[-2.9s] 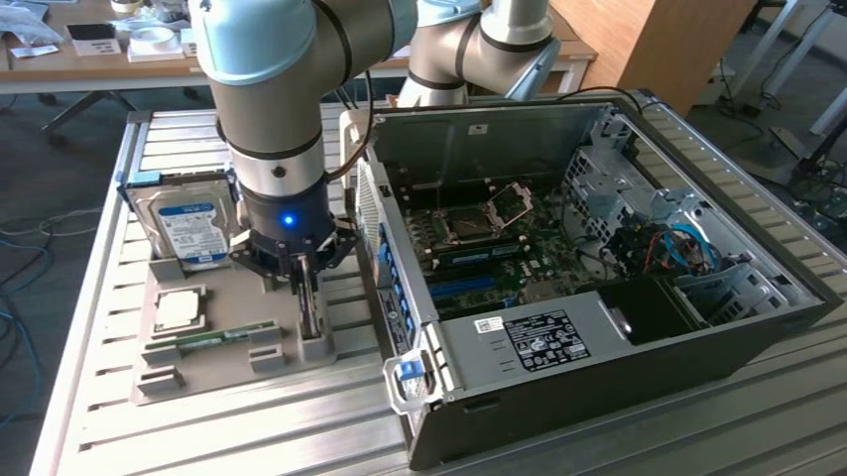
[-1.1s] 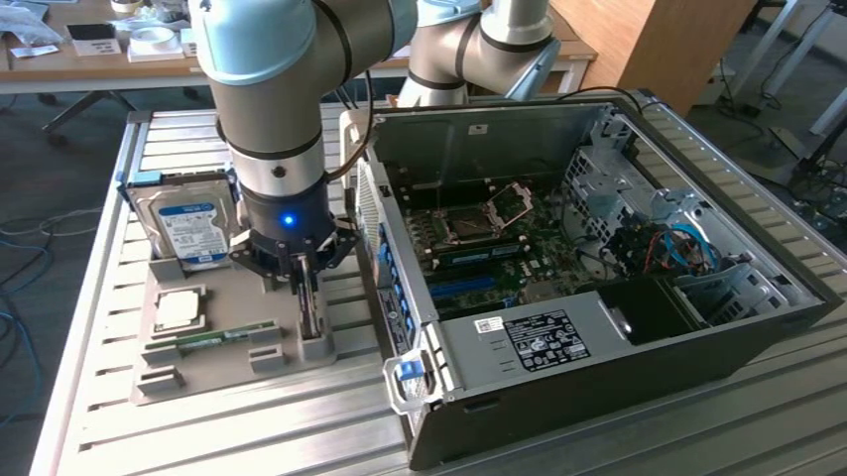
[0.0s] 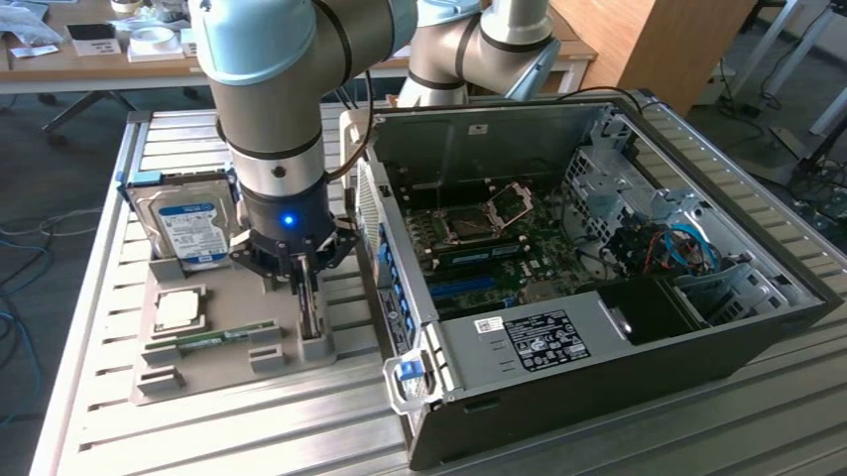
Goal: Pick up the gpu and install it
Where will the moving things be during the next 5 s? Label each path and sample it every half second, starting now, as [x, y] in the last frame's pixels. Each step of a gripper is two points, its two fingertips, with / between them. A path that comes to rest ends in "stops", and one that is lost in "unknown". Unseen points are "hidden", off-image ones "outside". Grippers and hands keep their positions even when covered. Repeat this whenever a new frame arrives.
graphics card: [307, 290] [307, 289] [307, 285] [306, 280] [305, 278] [304, 275] [304, 272] [303, 270] [301, 257] [299, 245] [297, 233]
gripper: [314, 288]/[300, 291] [314, 288]/[300, 290] [313, 283]/[299, 286] [313, 278]/[298, 280] [312, 272]/[297, 274] [312, 267]/[296, 270] [311, 266]/[296, 269] [311, 266]/[296, 268] [310, 259]/[295, 261] [309, 247]/[292, 249] [307, 233]/[290, 236]

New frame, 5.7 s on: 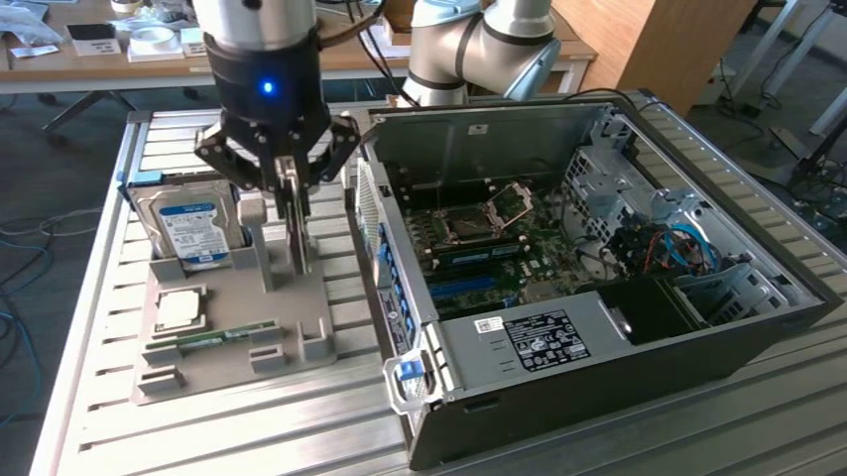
graphics card: [294, 216] [292, 203] [290, 191] [288, 180] [287, 171] [287, 170] [288, 169] [288, 169] [297, 168] [306, 167] [314, 166]
gripper: [304, 212]/[286, 214] [302, 198]/[284, 201] [301, 189]/[282, 191] [300, 179]/[281, 181] [299, 172]/[279, 174] [299, 171]/[279, 173] [299, 171]/[279, 173] [301, 171]/[281, 173] [306, 170]/[287, 172] [315, 169]/[296, 171] [325, 167]/[306, 169]

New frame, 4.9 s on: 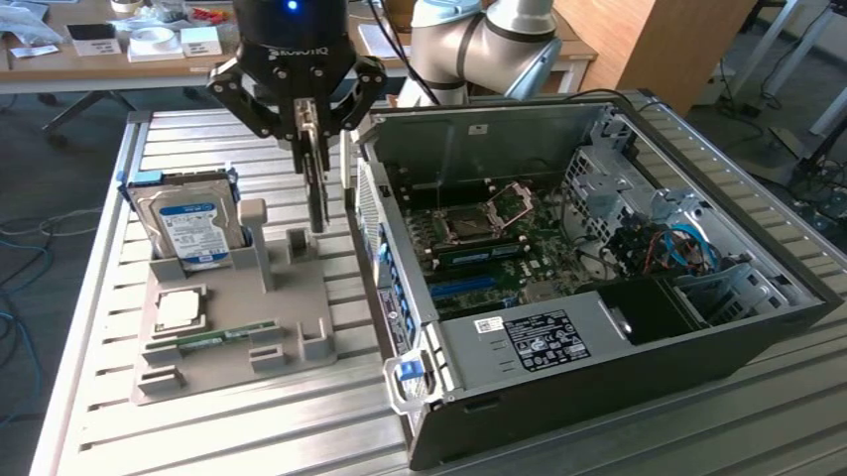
graphics card: [312, 167] [323, 166] [333, 164] [344, 163] [356, 161] [368, 160] [381, 159] [393, 158] [404, 157] [409, 157] [413, 157]
gripper: [323, 168]/[304, 170] [332, 166]/[313, 168] [342, 165]/[324, 166] [353, 163]/[334, 165] [363, 161]/[345, 163] [374, 160]/[356, 161] [385, 158]/[368, 160] [396, 156]/[379, 158] [406, 155]/[389, 156] [413, 154]/[396, 155] [413, 154]/[396, 155]

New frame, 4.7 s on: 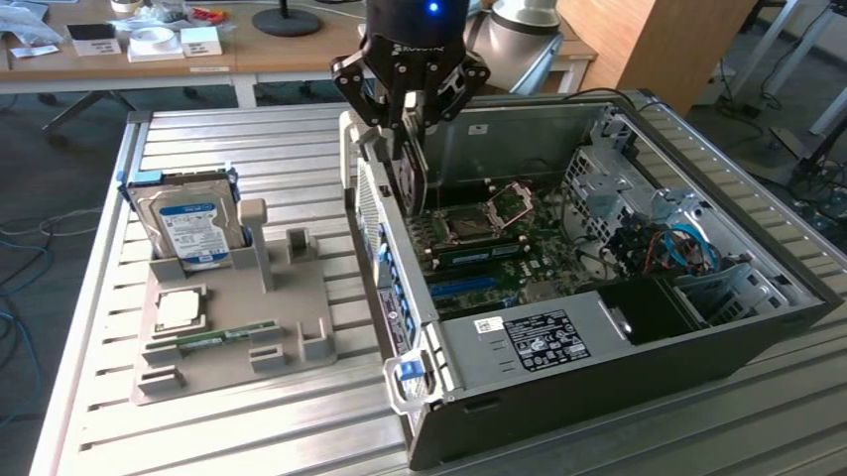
graphics card: [412, 157] [414, 157] [418, 157] [429, 157] [441, 157] [452, 156] [464, 155] [466, 155] [471, 154] [480, 153] [486, 152]
gripper: [413, 154]/[396, 155] [413, 154]/[397, 155] [420, 153]/[403, 155] [432, 151]/[416, 153] [444, 150]/[427, 152] [454, 149]/[438, 150] [466, 147]/[450, 149] [467, 147]/[451, 148] [470, 147]/[455, 148] [481, 145]/[465, 147] [492, 143]/[477, 145]

